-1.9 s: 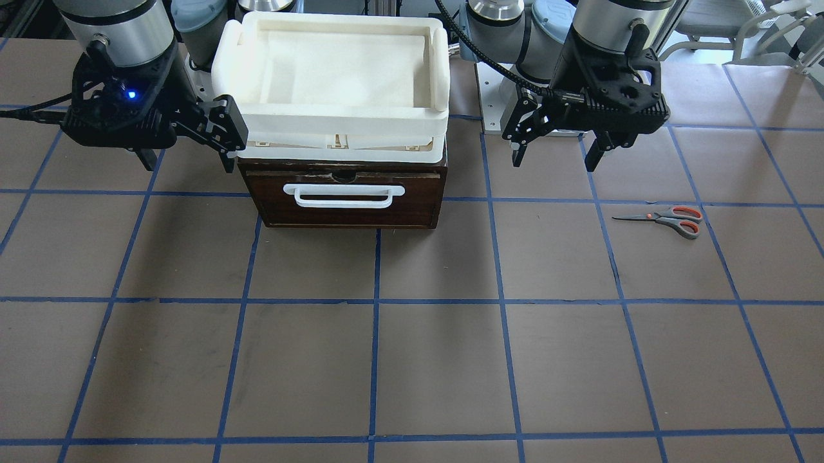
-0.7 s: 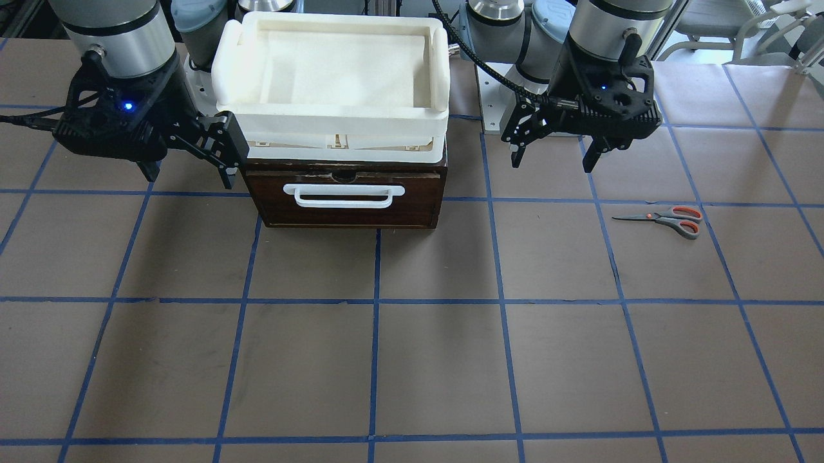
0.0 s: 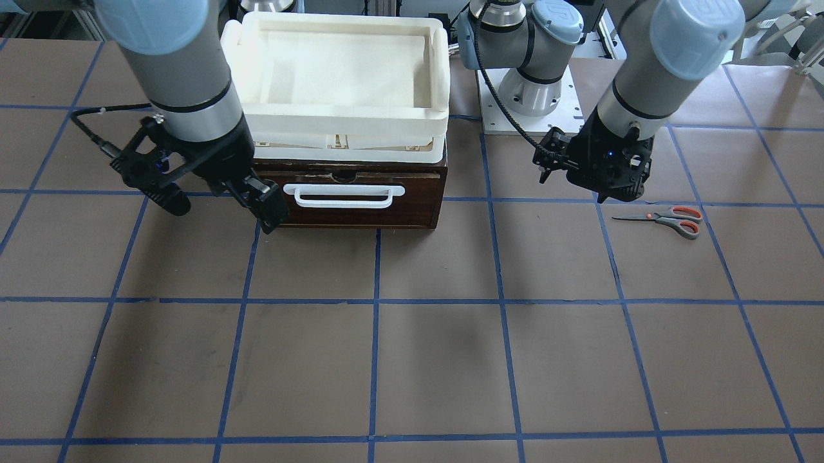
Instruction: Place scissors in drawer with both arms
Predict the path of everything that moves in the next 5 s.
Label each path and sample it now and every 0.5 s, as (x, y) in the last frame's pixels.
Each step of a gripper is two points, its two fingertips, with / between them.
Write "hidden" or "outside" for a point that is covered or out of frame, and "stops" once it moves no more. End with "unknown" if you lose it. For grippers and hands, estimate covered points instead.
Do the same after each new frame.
robot's left gripper: (597, 197)/(544, 179) (651, 204)/(616, 169) (675, 202)/(653, 163) (667, 220)/(653, 184) (666, 229)/(658, 194) (665, 232)/(659, 199) (660, 231)/(651, 196) (661, 229)/(652, 195) (659, 225)/(653, 202) (656, 223)/(653, 209) (673, 228)/(669, 216)
robot's right gripper: (271, 227)/(225, 192) (316, 241)/(284, 197) (342, 249)/(323, 202) (347, 252)/(335, 204) (351, 246)/(340, 198) (352, 240)/(342, 192) (352, 240)/(342, 192) (353, 242)/(343, 195) stops

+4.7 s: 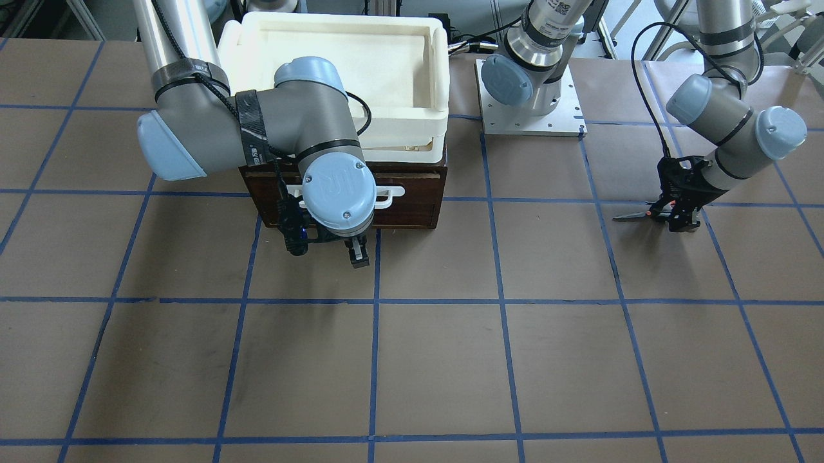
scissors with orange and grey handles: (667, 219) (687, 225) (707, 231) (668, 224) (614, 213) (561, 202) stops
wooden drawer with white handle: (344, 195) (344, 197) (344, 198) (343, 200) (343, 203) (342, 206) (341, 211) (340, 215) (339, 219) stops
robot's left gripper: (657, 223)/(654, 210) (683, 232)/(680, 219) (703, 237)/(698, 222) (677, 238)/(669, 220) (584, 215)/(578, 197) (553, 209)/(547, 191) (553, 207)/(547, 189) (555, 206)/(549, 188) stops
robot's right gripper: (356, 244)/(346, 198) (358, 242)/(348, 196) (360, 249)/(348, 203) (358, 262)/(343, 216) (358, 274)/(341, 228) (361, 288)/(343, 241) (363, 301)/(345, 254) (356, 308)/(337, 260) (352, 317)/(333, 269) (355, 323)/(334, 275) (357, 326)/(335, 279)

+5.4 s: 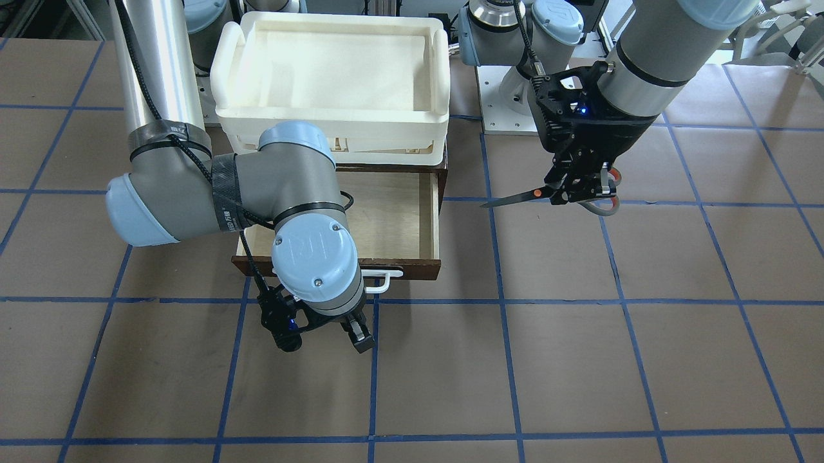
scissors with orange and grey handles: (564, 195) (564, 194) (545, 198) (525, 201) (504, 205) (445, 211) (381, 218) (353, 219) (347, 216) stops
robot's left gripper: (556, 201)/(550, 183) (556, 201)/(550, 183) (556, 201)/(550, 183) (550, 206)/(544, 188) (496, 212)/(493, 194) (410, 210)/(410, 192) (358, 217)/(359, 200) (344, 226)/(345, 210) (336, 220)/(337, 204) (335, 216)/(337, 200) (335, 219)/(337, 193)
robot's right gripper: (359, 329)/(336, 282) (360, 333)/(337, 286) (355, 323)/(332, 275) (342, 298)/(308, 252) (287, 268)/(229, 241) (235, 232)/(164, 221) (233, 220)/(159, 218) (233, 212)/(158, 210) (233, 208)/(159, 207) stops

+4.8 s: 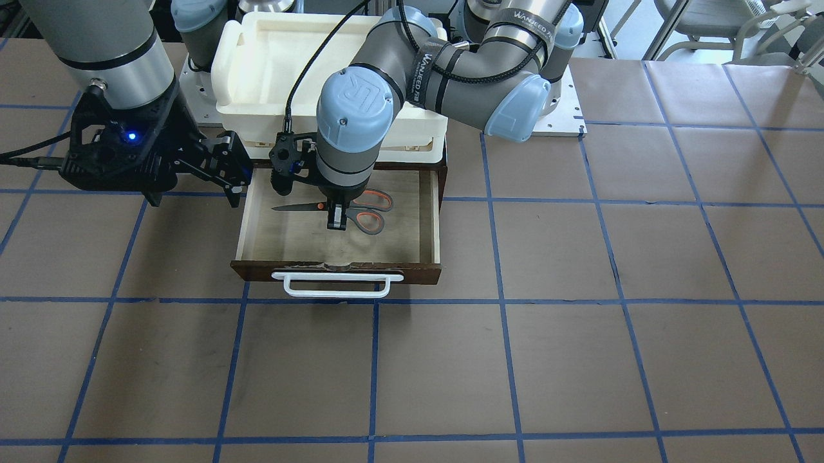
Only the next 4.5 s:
scissors with orange and grey handles: (345, 210) (346, 216) (346, 223) stops
robot's left gripper: (335, 216)/(337, 198) (336, 227)/(338, 180) (347, 226)/(345, 177) (416, 213)/(387, 166) (526, 163)/(458, 139) (583, 146)/(514, 141) (588, 139)/(524, 141) (584, 145)/(521, 147) (591, 151)/(525, 152) (590, 153)/(524, 155)
robot's right gripper: (236, 204)/(163, 202) (236, 204)/(164, 202) (236, 203)/(163, 202) (235, 203)/(163, 201) (222, 197)/(147, 193) (229, 191)/(155, 188) stops

